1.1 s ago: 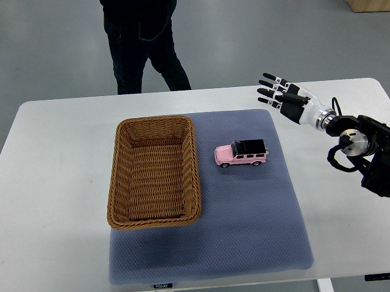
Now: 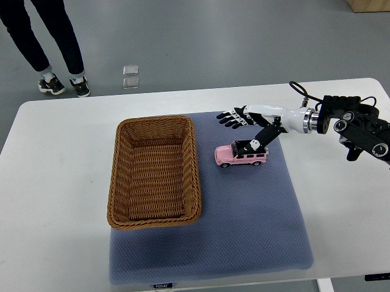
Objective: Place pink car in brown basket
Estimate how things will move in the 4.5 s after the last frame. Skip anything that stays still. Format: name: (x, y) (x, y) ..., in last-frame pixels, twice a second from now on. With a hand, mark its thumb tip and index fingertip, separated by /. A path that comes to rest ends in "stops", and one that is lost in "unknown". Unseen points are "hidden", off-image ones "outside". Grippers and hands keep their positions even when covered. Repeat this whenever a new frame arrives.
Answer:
pink toy car: (241, 153) (241, 153) (241, 153) (217, 145) (192, 136) (168, 128) (154, 158) (153, 175) (145, 190) (144, 191)
white and black robot hand: (239, 152)/(218, 117) (246, 161)/(221, 128) (249, 167)/(224, 137) (227, 158)/(201, 130) (204, 148)/(178, 123) (181, 138)/(155, 116) (168, 167)/(141, 144) (167, 169)/(140, 142) (175, 142)/(154, 108) (197, 114)/(190, 82)

